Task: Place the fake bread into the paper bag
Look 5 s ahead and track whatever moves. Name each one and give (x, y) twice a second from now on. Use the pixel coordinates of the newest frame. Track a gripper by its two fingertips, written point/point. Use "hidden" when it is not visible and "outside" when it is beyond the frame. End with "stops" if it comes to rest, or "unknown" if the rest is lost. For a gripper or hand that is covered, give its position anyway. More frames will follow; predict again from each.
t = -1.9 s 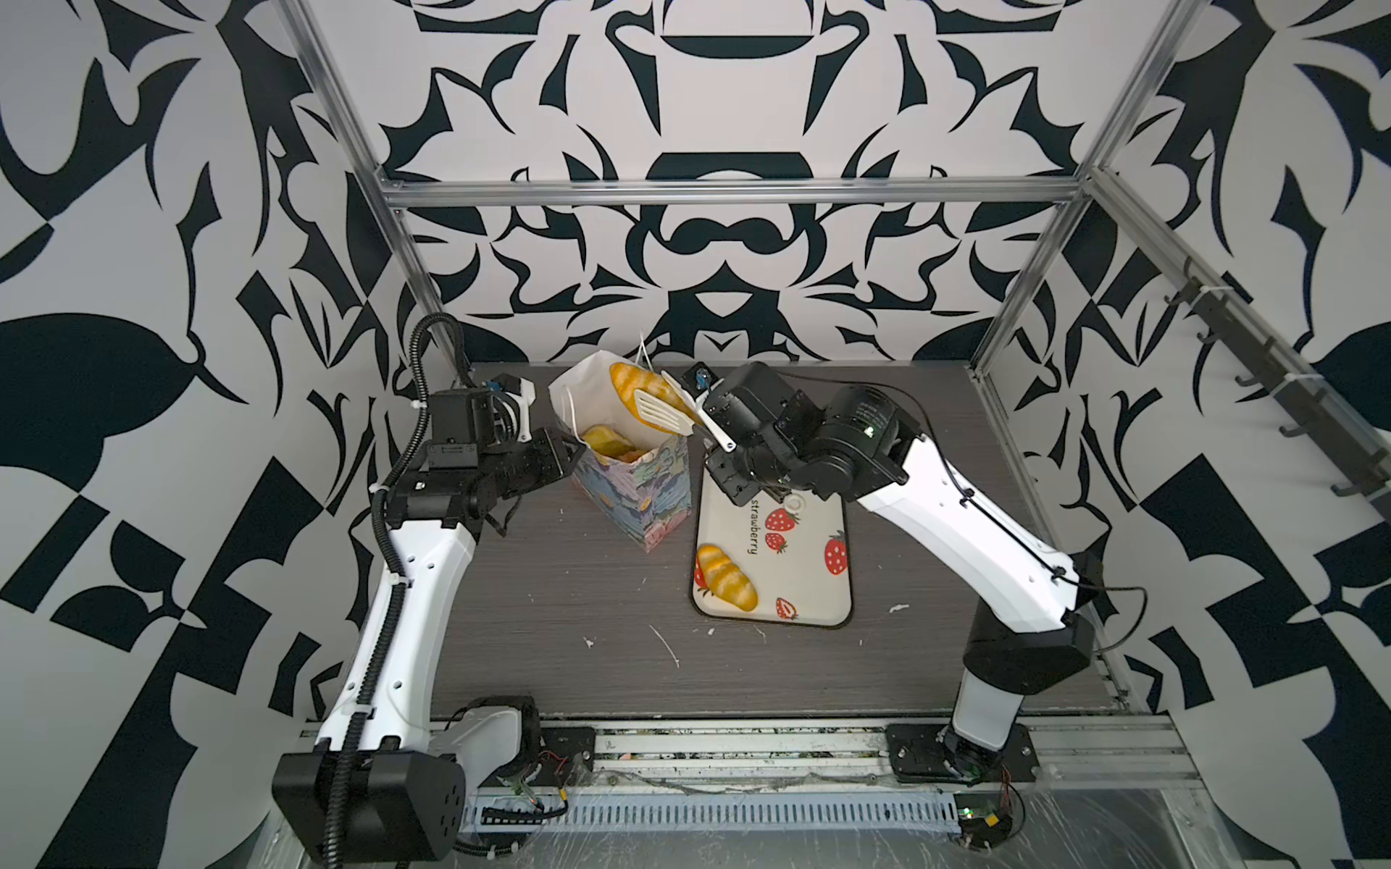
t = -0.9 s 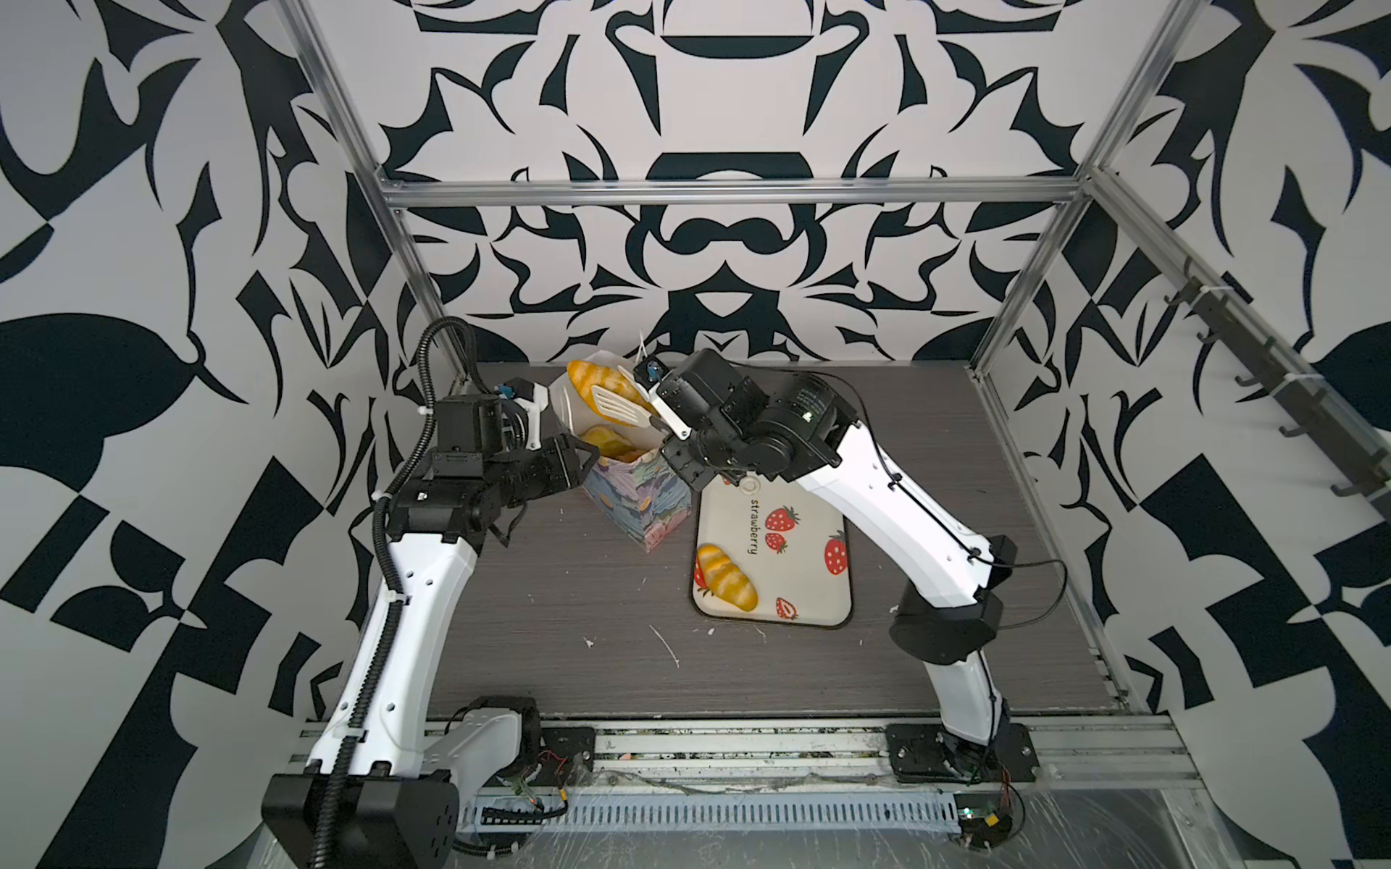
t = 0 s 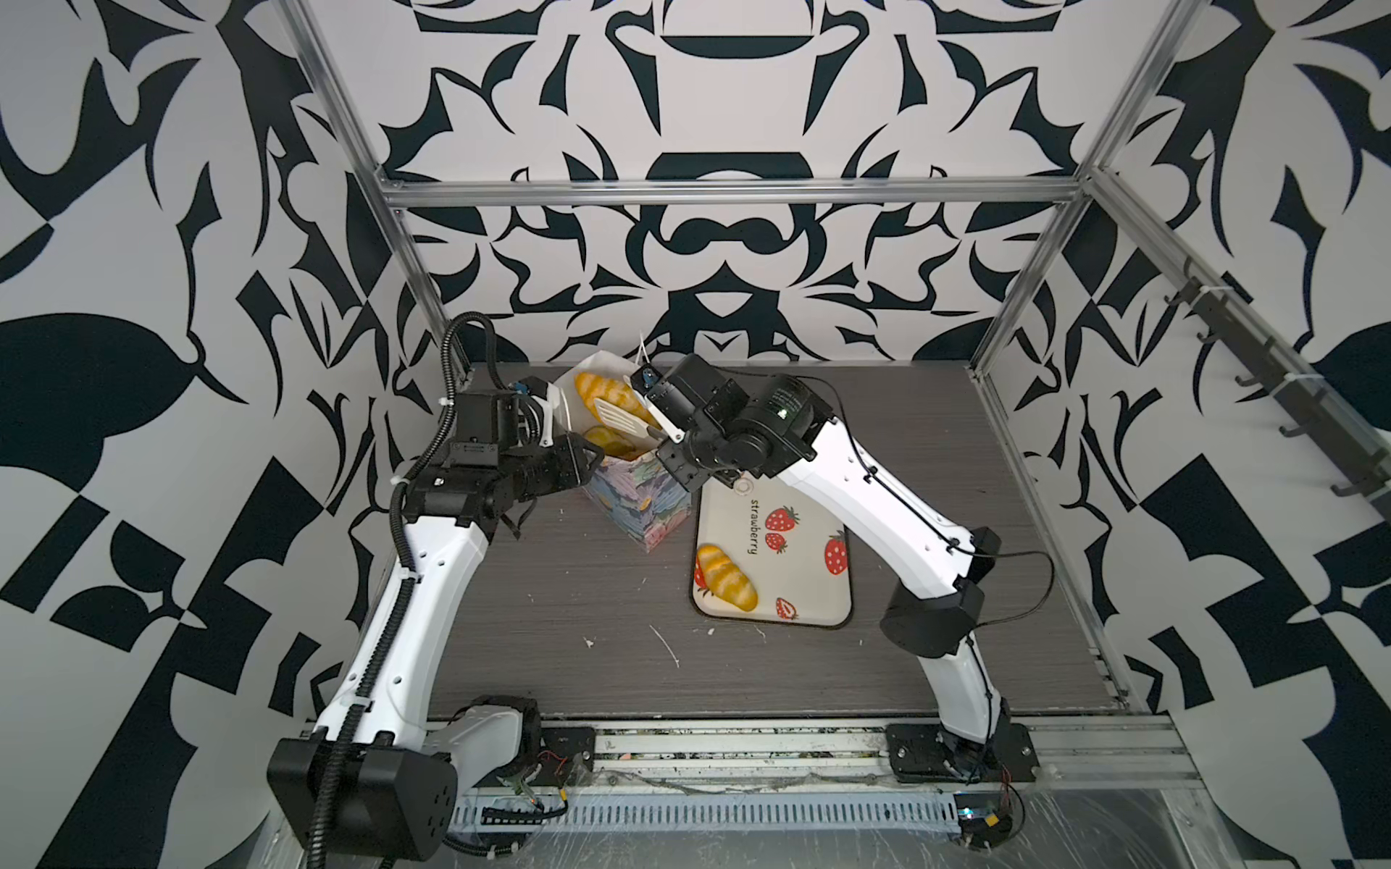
striped yellow bread roll: (613, 400) (617, 402) (625, 437) (634, 440) stops
tongs with cream tips: (674, 448) (672, 448) (675, 447) (701, 442) (736, 457) (761, 495) (773, 524) (774, 548) (774, 571) (768, 585) (761, 594)
robot's right gripper: (672, 457)/(690, 441) (671, 460)/(693, 440) (670, 460)/(697, 436) (685, 453)/(712, 429) (730, 472)/(758, 450) (759, 507)/(787, 486) (769, 543)/(797, 523) (769, 568)/(796, 551) (767, 594)/(794, 578) (762, 608)/(789, 592) (755, 617)/(781, 602)

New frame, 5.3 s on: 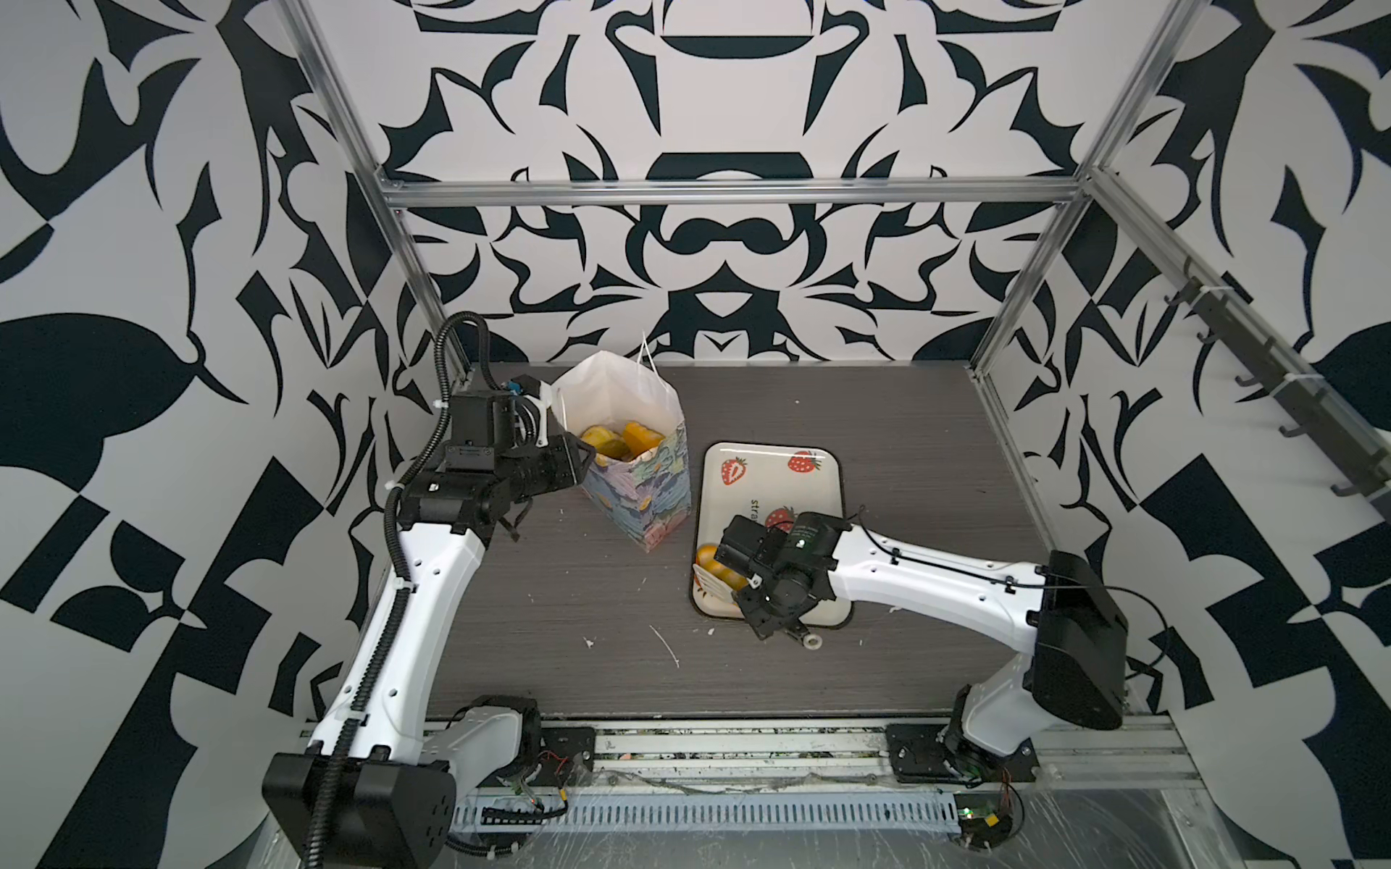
striped yellow bread roll: (726, 571) (727, 569) (730, 564) (733, 558) (733, 538) (730, 500) (730, 461) (710, 410) (658, 383) (623, 387) (619, 404)
tongs with cream tips: (759, 597) (760, 596) (764, 591) (767, 587) (769, 570) (771, 537) (774, 506) (760, 461) (715, 437) (681, 435) (671, 447)
robot's right gripper: (753, 623)/(779, 607) (756, 624)/(779, 609) (761, 616)/(779, 603) (768, 606)/(785, 595) (768, 587)/(785, 576) (771, 554)/(788, 543) (777, 520)/(795, 508) (760, 476)/(778, 464) (709, 441)/(728, 428) (665, 446)/(683, 434) (663, 459)/(680, 446)

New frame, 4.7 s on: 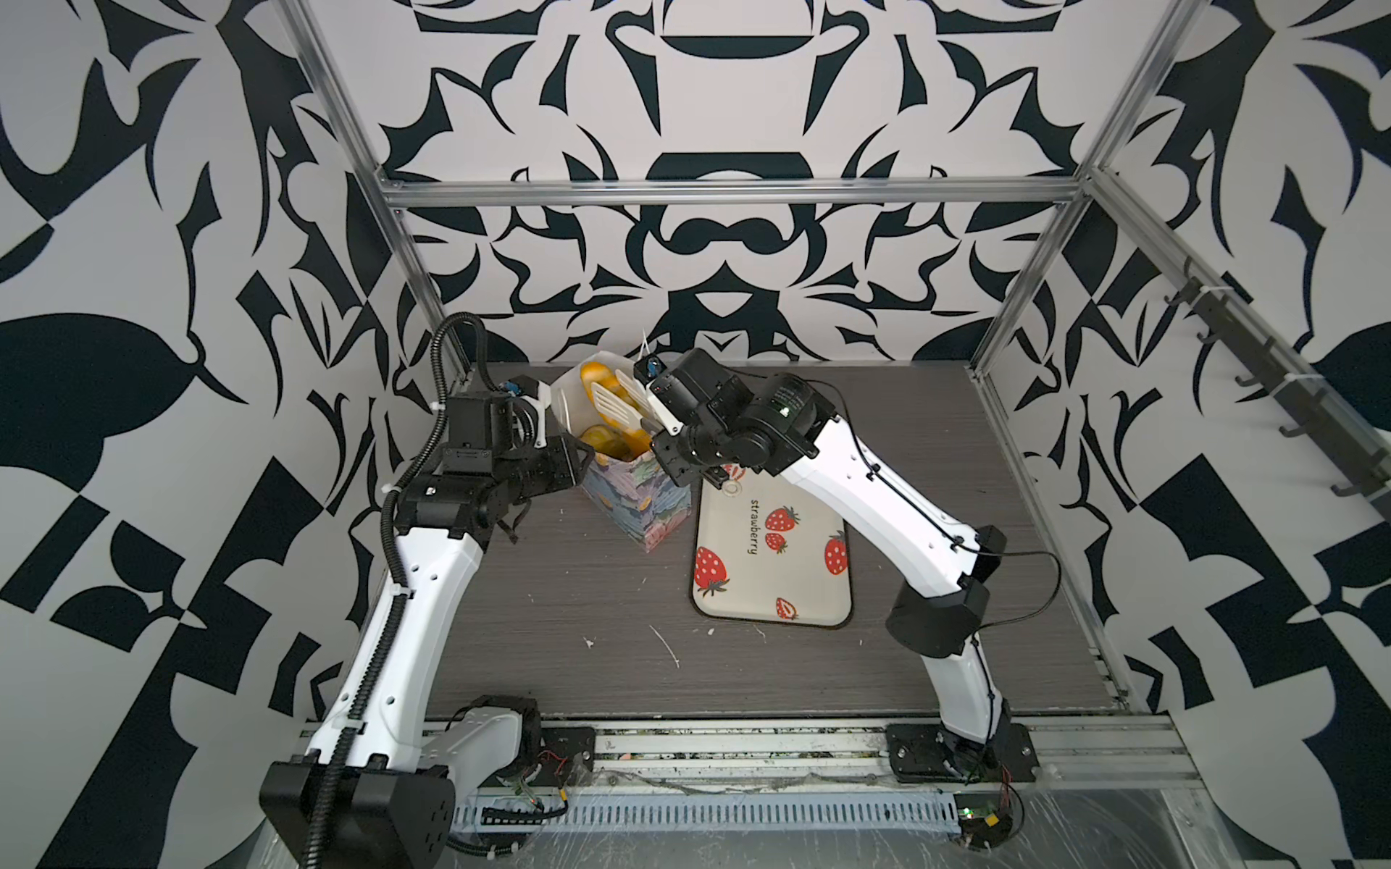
striped yellow bread roll: (615, 400) (622, 408) (624, 411) (624, 443) stops
tongs with cream tips: (669, 443) (672, 450) (672, 452) (672, 443) (702, 431) (755, 423) (865, 446) (903, 483) (915, 506) (898, 524) (893, 528)
robot's left gripper: (576, 455)/(592, 451) (575, 455)/(591, 451) (574, 455)/(592, 451) (573, 456)/(593, 451) (568, 446)/(590, 440) (550, 449)/(590, 440) (539, 476)/(596, 464) (523, 509)/(582, 493) (525, 532)/(581, 515) (532, 520)/(588, 513) (536, 507)/(593, 510)
robot's right gripper: (661, 453)/(678, 441) (663, 462)/(682, 448) (664, 464)/(685, 449) (659, 460)/(689, 440) (663, 451)/(691, 432) (739, 438)/(771, 419) (850, 461)/(884, 455) (885, 499)/(917, 501) (896, 521)/(926, 529) (883, 539)/(911, 548) (884, 546)/(911, 554)

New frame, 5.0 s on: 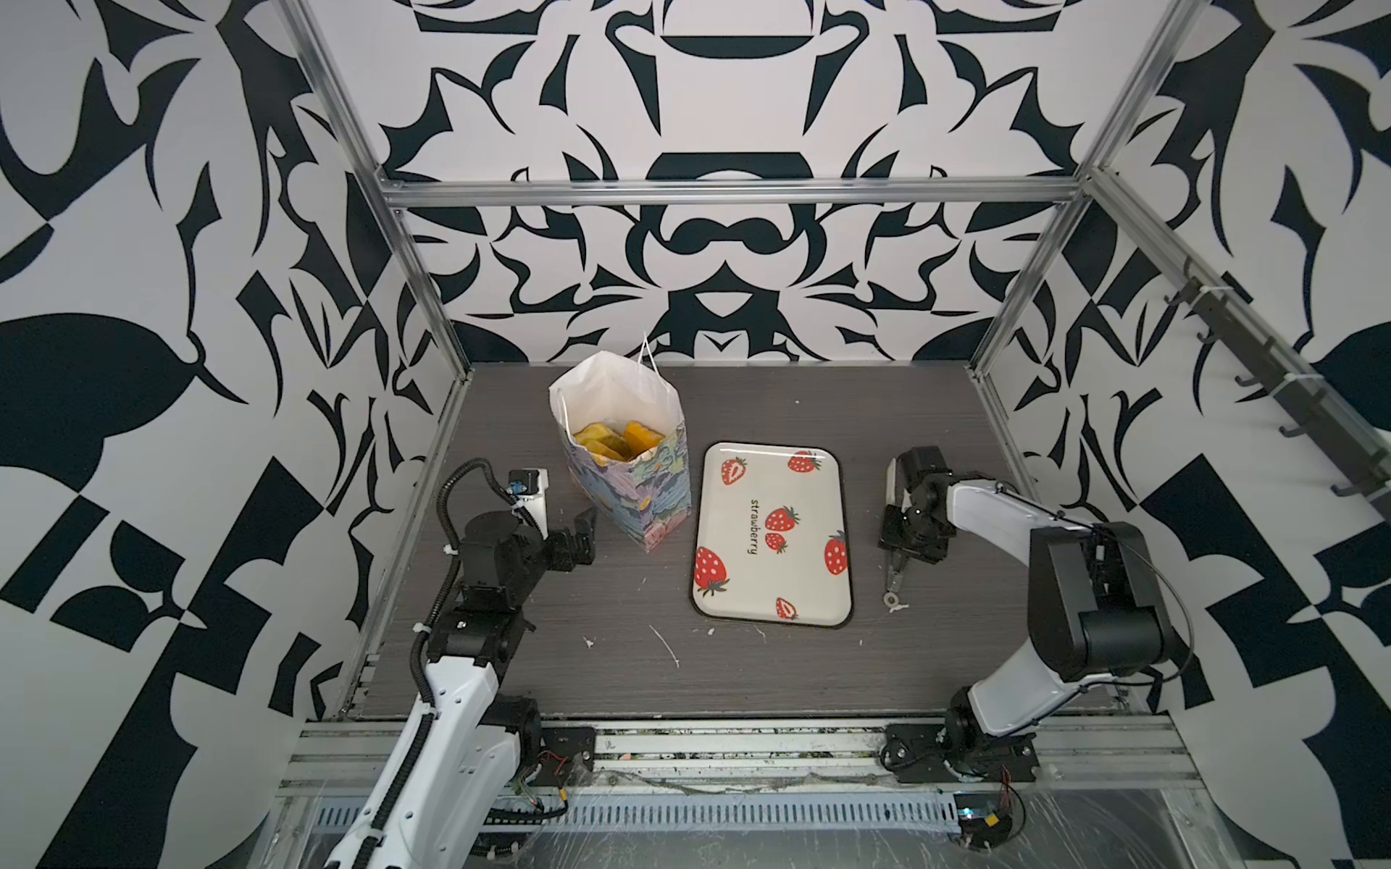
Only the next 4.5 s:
robot's right gripper: (884, 546)/(911, 554) (880, 543)/(916, 554) (876, 533)/(929, 550) (896, 498)/(952, 518) (908, 502)/(966, 517) (901, 504)/(958, 511) (889, 501)/(945, 505) (879, 498)/(932, 499) stops

